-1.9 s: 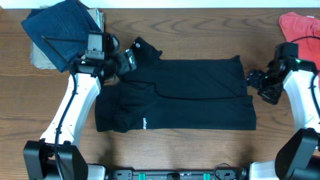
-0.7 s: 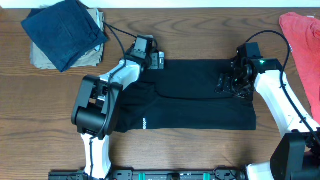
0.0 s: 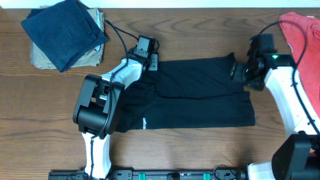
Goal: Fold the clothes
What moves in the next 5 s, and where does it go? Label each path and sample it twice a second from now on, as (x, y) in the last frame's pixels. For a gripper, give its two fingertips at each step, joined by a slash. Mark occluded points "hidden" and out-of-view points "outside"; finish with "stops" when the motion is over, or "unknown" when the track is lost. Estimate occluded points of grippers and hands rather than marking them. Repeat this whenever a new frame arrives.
black shirt: (175, 93) (175, 93) (175, 93) (175, 93) (175, 97) (175, 102) (172, 108) stops
robot's left gripper: (146, 60)/(151, 60) (146, 60)/(151, 60) (146, 60)/(151, 61) (146, 60)/(151, 61) (146, 66)/(147, 66) (143, 80)/(144, 80) (139, 98)/(142, 98) (134, 111)/(138, 111) (135, 111)/(137, 111) (145, 99)/(161, 101) (149, 105)/(154, 106)
robot's right gripper: (231, 77)/(248, 83) (231, 56)/(246, 59) (227, 56)/(239, 58) (231, 60)/(231, 60) (236, 67)/(236, 67) (245, 72)/(245, 72) (247, 88)/(247, 88) (244, 104)/(244, 104) (234, 106)/(255, 111) (227, 103)/(250, 108) (226, 102)/(249, 107)

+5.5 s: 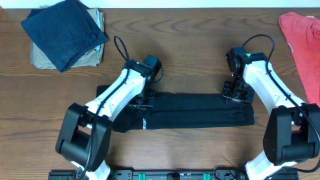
black shirt: (171, 110) (169, 110) (168, 110) (167, 110) (165, 110) (162, 111) (158, 113) (158, 113) (158, 113) (165, 113) (169, 112)
robot's left gripper: (141, 107)/(142, 107) (119, 115)/(122, 115) (112, 116)/(116, 116) (142, 100)/(145, 100) (138, 109)/(140, 109) (125, 110)/(125, 110) (111, 105)/(118, 104) (101, 105)/(125, 100) stops
robot's right gripper: (228, 103)/(241, 106) (227, 112)/(240, 115) (227, 111)/(239, 114) (226, 111)/(237, 113) (224, 110)/(229, 111) (229, 113)/(232, 113) (246, 105)/(251, 107) (258, 94)/(277, 109) (233, 103)/(248, 116) (225, 115)/(225, 115) (249, 103)/(249, 103)

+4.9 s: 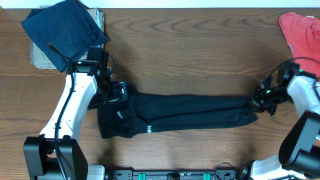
black shirt: (170, 112) (165, 111) (160, 111) (156, 112) stops
robot's left gripper: (101, 104)/(125, 98) (101, 103)/(125, 98) (101, 103)/(125, 98) (101, 103)/(125, 98) (101, 103)/(125, 98) (101, 103)/(125, 98) (101, 103)/(125, 98) (101, 103)/(125, 98) (100, 101)/(124, 96) (74, 104)/(94, 91) (91, 116)/(108, 104)
robot's right gripper: (245, 108)/(245, 108) (234, 98)/(234, 98) (205, 100)/(205, 101) (189, 104)/(190, 104) (175, 106)/(182, 107) (173, 99)/(195, 100) (180, 107)/(184, 107) (172, 118)/(172, 118) (181, 86)/(206, 86) (213, 85)/(238, 90) (212, 83)/(237, 88)

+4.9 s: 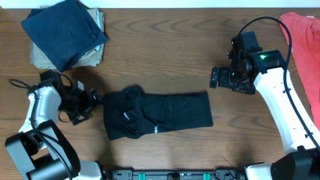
black shirt: (154, 112) (156, 112) (160, 112) (169, 111) (165, 112) (142, 109) (156, 110) (165, 108) stops
robot's left gripper: (88, 115)/(105, 102) (102, 119)/(116, 108) (119, 116)/(133, 109) (131, 116)/(138, 114) (131, 120)/(132, 120) (108, 102)/(108, 102) (141, 102)/(141, 102) (173, 109)/(174, 109) (180, 111)/(185, 112) (173, 110)/(189, 114) (115, 112)/(136, 111)
robot's right gripper: (212, 83)/(237, 88) (211, 82)/(236, 87) (210, 83)/(235, 88) (210, 83)/(235, 88) (210, 84)/(235, 89) (206, 93)/(229, 98) (199, 103)/(220, 108) (193, 106)/(212, 111) (191, 105)/(211, 110) (200, 106)/(220, 113) (205, 100)/(205, 100)

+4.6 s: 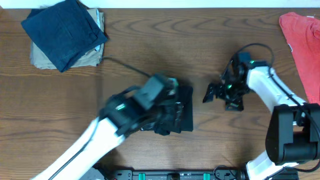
black shirt: (167, 109) (167, 109) (167, 109) (167, 109) (167, 109) (168, 109) (170, 109) (171, 109) (171, 109) (174, 109) (166, 105)
robot's left gripper: (168, 111)/(185, 115) (111, 111)/(131, 108) (110, 111)/(129, 107) (110, 111)/(129, 108) (111, 109)/(130, 106) (111, 109)/(130, 106) (111, 108)/(131, 105) (119, 110)/(144, 107) (136, 115)/(158, 112) (153, 112)/(169, 111) (152, 109)/(153, 109)
robot's right gripper: (204, 103)/(225, 110) (196, 102)/(196, 102) (170, 110)/(170, 109) (185, 126)/(185, 126) (201, 112)/(201, 112) (174, 117)/(175, 117) (193, 122)/(193, 122) (200, 103)/(215, 103) (227, 83)/(250, 90) (230, 83)/(253, 90) (230, 83)/(253, 90)

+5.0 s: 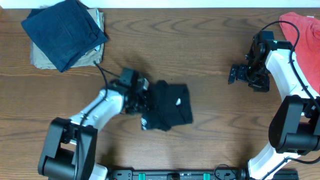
black shirt: (166, 105) (118, 53) (98, 40) (79, 27) (67, 31) (64, 33) stops
robot's left gripper: (152, 109)/(153, 109) (114, 56)/(116, 56) (83, 38)/(85, 37) (62, 22)/(64, 21) (55, 35)/(58, 33) (24, 43)/(47, 32) (50, 28)/(52, 27) (57, 47)/(58, 47) (51, 58)/(77, 46) (109, 106)/(134, 103) (114, 121)/(138, 118)

